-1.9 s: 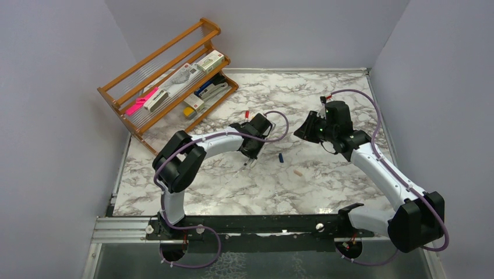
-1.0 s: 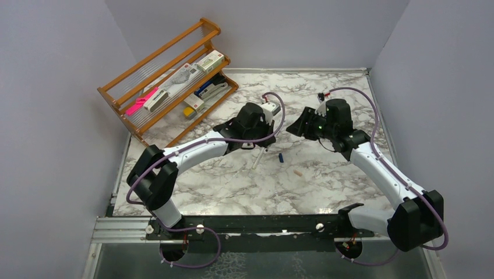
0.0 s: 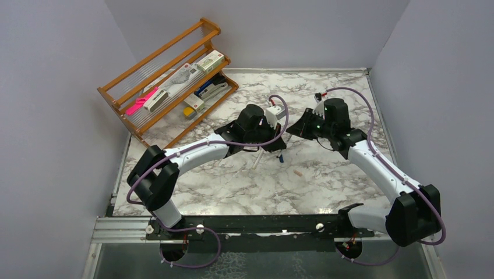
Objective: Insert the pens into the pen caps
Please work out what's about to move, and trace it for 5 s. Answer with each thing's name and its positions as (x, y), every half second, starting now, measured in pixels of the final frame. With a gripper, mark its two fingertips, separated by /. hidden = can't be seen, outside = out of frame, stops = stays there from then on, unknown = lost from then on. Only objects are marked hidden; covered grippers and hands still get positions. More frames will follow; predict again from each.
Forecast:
white pen with blue tip: (285, 145) (285, 145) (284, 146) (256, 135) (249, 138) (249, 138) (247, 140) (246, 140) (246, 139) (249, 134) (249, 134)
robot's left gripper: (286, 146)/(286, 146) (287, 144)/(289, 146) (288, 143)/(289, 144) (260, 133)/(261, 133) (253, 136)/(254, 136) (252, 135)/(252, 135) (249, 136)/(250, 137) (248, 138)/(248, 138) (246, 137)/(247, 137) (251, 131)/(252, 131) (252, 131)/(253, 131)
robot's right gripper: (288, 129)/(290, 130) (286, 130)/(287, 131) (284, 132)/(290, 133) (290, 138)/(299, 139) (290, 155)/(291, 155) (287, 162)/(288, 162) (282, 162)/(283, 162) (277, 160)/(278, 160) (273, 157)/(274, 157) (272, 141)/(273, 141) (272, 140)/(273, 140)

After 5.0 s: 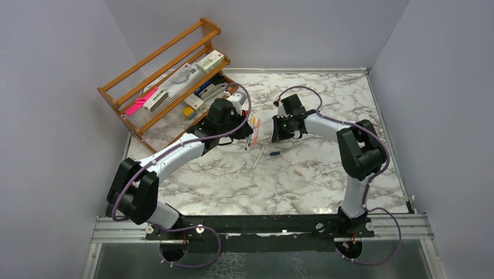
white pen with blue tip: (249, 134) (247, 138) (247, 138) (246, 139) (246, 138) (248, 139) (263, 140) (278, 137) (280, 133) stops
blue pen cap: (275, 153) (275, 153) (273, 154) (273, 155) (274, 155) (276, 146) (281, 120) (284, 105) stops
robot's left gripper: (252, 131)/(253, 131) (250, 134)/(250, 135) (249, 135)/(250, 135) (249, 136)/(250, 136) (248, 135)/(249, 135) (248, 134)/(249, 134) (269, 139)/(270, 139) (282, 136)/(283, 136) stops
robot's right gripper: (272, 140)/(273, 140) (275, 145)/(276, 145) (278, 153)/(279, 152) (274, 148)/(283, 146) (269, 153)/(277, 151) (274, 151)/(275, 150) (289, 109)/(290, 109) (285, 100)/(286, 101) stops

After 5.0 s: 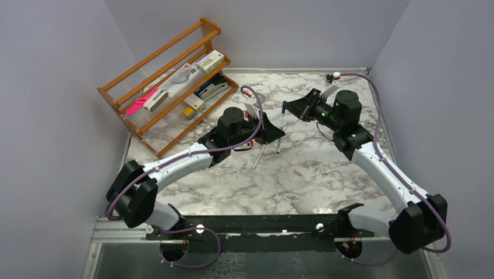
white pen with blue tip: (280, 133) (280, 134) (280, 135) (280, 135) (280, 135) (280, 135) (280, 135) (281, 134) (282, 132) (287, 129) (291, 124)
robot's left gripper: (284, 133)/(285, 133) (284, 133)/(285, 133) (284, 134)/(284, 134) (284, 134)/(284, 134) (284, 134)/(284, 134) (284, 134)/(284, 134) (283, 134)/(284, 134) (283, 134)/(284, 135) (286, 131)/(286, 132) (288, 125)/(289, 125) (294, 120)/(294, 120)

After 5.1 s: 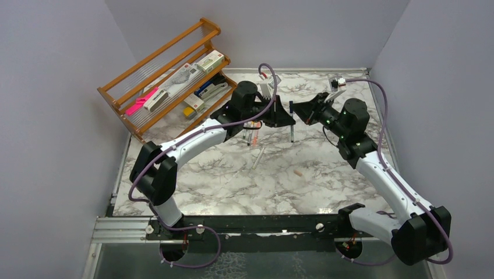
white pen with blue tip: (292, 123) (266, 121) (256, 128) (255, 133) hidden hidden hidden hidden hidden (255, 135) (255, 135)
blue pen cap: (291, 107) (266, 106) hidden hidden hidden hidden hidden hidden hidden hidden hidden
white pen with peach tip: (258, 159) (258, 159) (258, 159) (258, 159) (258, 159) (258, 159) hidden hidden hidden hidden (293, 126)
robot's left gripper: (293, 119)/(294, 119) (268, 118)/(268, 118) (258, 125)/(258, 125) (255, 129)/(258, 130) (259, 130)/(271, 134) (253, 151)/(263, 158) (255, 157)/(260, 160) (258, 163)/(258, 163) (272, 146)/(272, 147) (285, 139)/(285, 139) (291, 133)/(292, 133)
robot's right gripper: (291, 106)/(292, 106) (292, 114)/(299, 114) (291, 118)/(298, 118) (289, 119)/(297, 120) (291, 122)/(298, 123) (295, 123)/(302, 124) (296, 124)/(302, 125) (296, 125)/(302, 125) (295, 120)/(302, 122) stops

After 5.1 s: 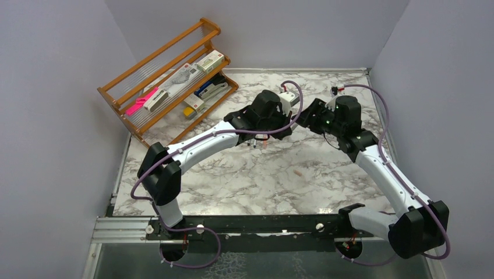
robot's left gripper: (291, 132)/(292, 133) (291, 131)/(292, 131) (293, 128)/(294, 128) (298, 128)/(298, 128) (296, 126)/(301, 130) (298, 129)/(299, 130) (293, 130)/(303, 138) (293, 128)/(302, 135) (298, 121)/(302, 124) stops
robot's right gripper: (293, 117)/(301, 121) (294, 116)/(303, 121) (293, 117)/(303, 122) (295, 117)/(297, 118) (291, 117)/(293, 118) (290, 116)/(292, 117) (292, 112)/(294, 113) (294, 107)/(296, 108) (292, 110)/(293, 110) stops

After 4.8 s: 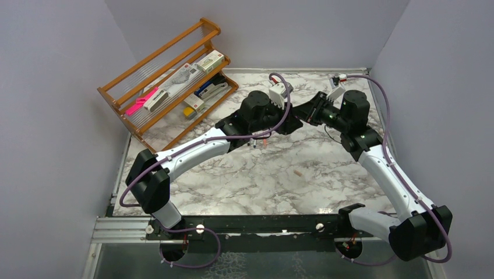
white pen with peach tip: hidden hidden hidden (253, 113) (252, 112) (251, 112) (250, 112) (250, 113) (252, 113) (265, 114) (275, 118)
peach pen cap: (298, 173) (298, 173) (298, 173) (298, 173) (298, 173) (298, 173) (298, 173) (299, 173) (288, 157) (292, 107) (288, 99)
robot's left gripper: (298, 120)/(302, 123) (297, 121)/(298, 122) (258, 116)/(259, 116) (258, 115)/(259, 116) (257, 116)/(258, 116) (255, 115)/(256, 115) (255, 116)/(256, 117) (255, 116)/(256, 116) (257, 116)/(258, 117) (270, 118)/(271, 119) (284, 125)/(285, 125)
robot's right gripper: (290, 109)/(292, 110) (290, 110)/(294, 111) (299, 125)/(308, 126) (298, 165)/(311, 164) (294, 172)/(307, 169) (295, 171)/(307, 168) (295, 173)/(305, 170) (298, 171)/(301, 170) (288, 154)/(290, 154) (292, 103)/(294, 104) (287, 92)/(289, 92)

